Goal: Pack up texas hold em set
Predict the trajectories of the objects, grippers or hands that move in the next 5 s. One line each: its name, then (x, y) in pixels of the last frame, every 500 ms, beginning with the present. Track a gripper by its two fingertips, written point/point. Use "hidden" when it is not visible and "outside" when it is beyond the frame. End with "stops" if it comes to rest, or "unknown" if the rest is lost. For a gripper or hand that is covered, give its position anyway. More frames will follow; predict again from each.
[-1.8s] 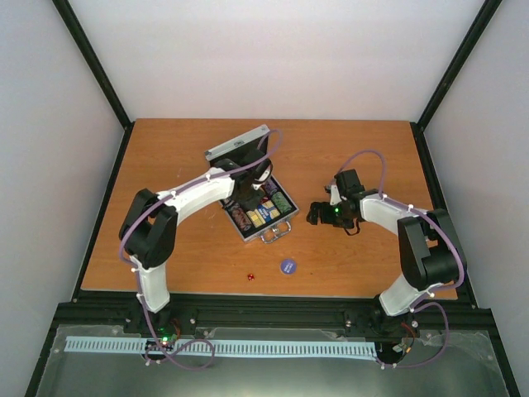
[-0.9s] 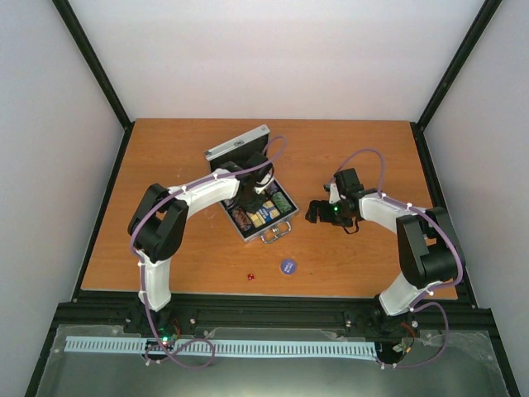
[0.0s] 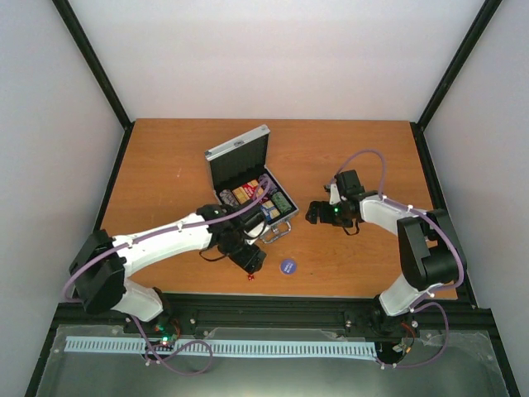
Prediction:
red die: (250, 276) hidden hidden hidden hidden hidden hidden hidden hidden (251, 205) (251, 205)
left gripper: (250, 272)/(260, 266) (256, 284)/(264, 278) (251, 283)/(257, 278) (250, 282)/(254, 278) (250, 235)/(255, 230) (251, 212)/(255, 208) (250, 210)/(254, 207) (251, 209)/(255, 205) (251, 207)/(255, 204) (252, 202)/(257, 199) (252, 201)/(257, 198)

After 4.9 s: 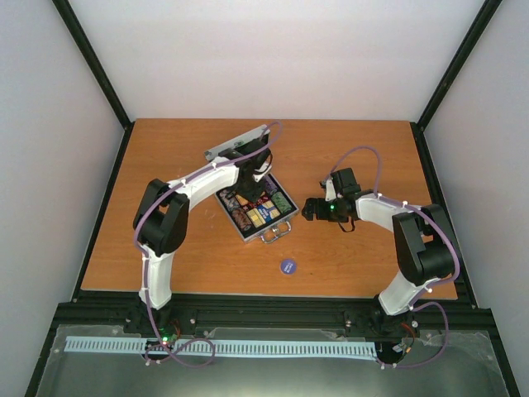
blue round blind button: (288, 266) (288, 266) (288, 266) (288, 266) (288, 266) (288, 266) (288, 266) (288, 266) (287, 267) (287, 267) (286, 246)
left gripper: (253, 200)/(258, 197) (250, 206)/(255, 203) (246, 210)/(251, 206) (248, 209)/(254, 203) (248, 208)/(257, 200) (228, 233)/(235, 220) stops
right gripper: (308, 220)/(303, 213) (308, 220)/(303, 213) (308, 221)/(303, 214) (308, 228)/(304, 220) (309, 236)/(306, 227) (284, 272)/(276, 254) (276, 274)/(268, 256) (276, 276)/(268, 258) (278, 276)/(273, 265) (278, 276)/(274, 266) (277, 254)/(272, 243)

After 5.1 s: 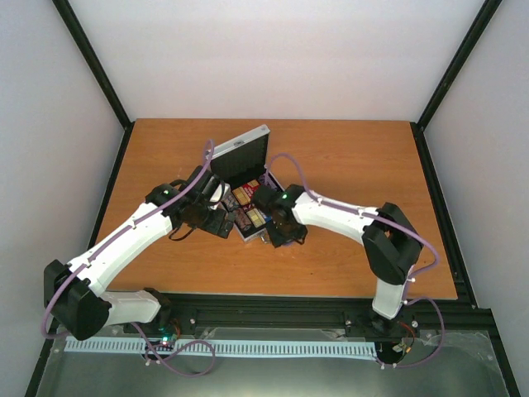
aluminum poker case: (252, 184) (252, 184) (252, 184) (252, 184) (252, 184) (252, 184) (253, 187) (255, 200) stops
blue round blind button: (286, 238) (270, 205) (267, 206) (264, 207) (264, 207) (264, 207) (264, 207) (264, 207) hidden hidden hidden
left gripper: (226, 237)/(234, 220) (225, 236)/(231, 218) (225, 235)/(231, 218) (225, 235)/(231, 218) (224, 224)/(231, 209) (235, 155)/(240, 133) (228, 139)/(228, 121) (237, 169)/(235, 152) (235, 180)/(251, 174) (243, 197)/(263, 188) (246, 201)/(266, 192)
right gripper: (277, 246)/(272, 235) (262, 208)/(259, 200) (257, 208)/(254, 201) (253, 210)/(248, 200) (254, 208)/(249, 194) (294, 198)/(291, 179) (309, 205)/(306, 187) (313, 217)/(311, 203) (306, 230)/(295, 226) (281, 238)/(274, 235) (273, 240)/(267, 236)

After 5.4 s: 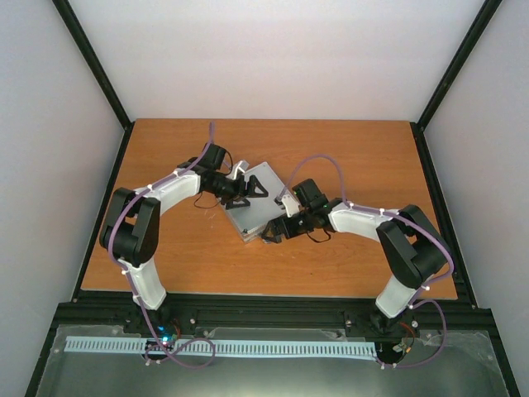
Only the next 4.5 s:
left gripper: (250, 204)/(268, 195) (250, 204)/(268, 196) (250, 204)/(268, 196) (250, 204)/(268, 196) (250, 204)/(268, 196) (250, 204)/(268, 195) (251, 204)/(269, 195) (252, 204)/(269, 194) (246, 190)/(263, 184) (239, 175)/(256, 173)
right gripper: (267, 241)/(261, 237) (265, 239)/(260, 235) (266, 232)/(263, 229) (275, 233)/(272, 230) (284, 234)/(281, 231) (284, 237)/(281, 235) (279, 233)/(276, 231) (277, 231)/(274, 227) (284, 218)/(279, 212) (292, 204)/(284, 194)

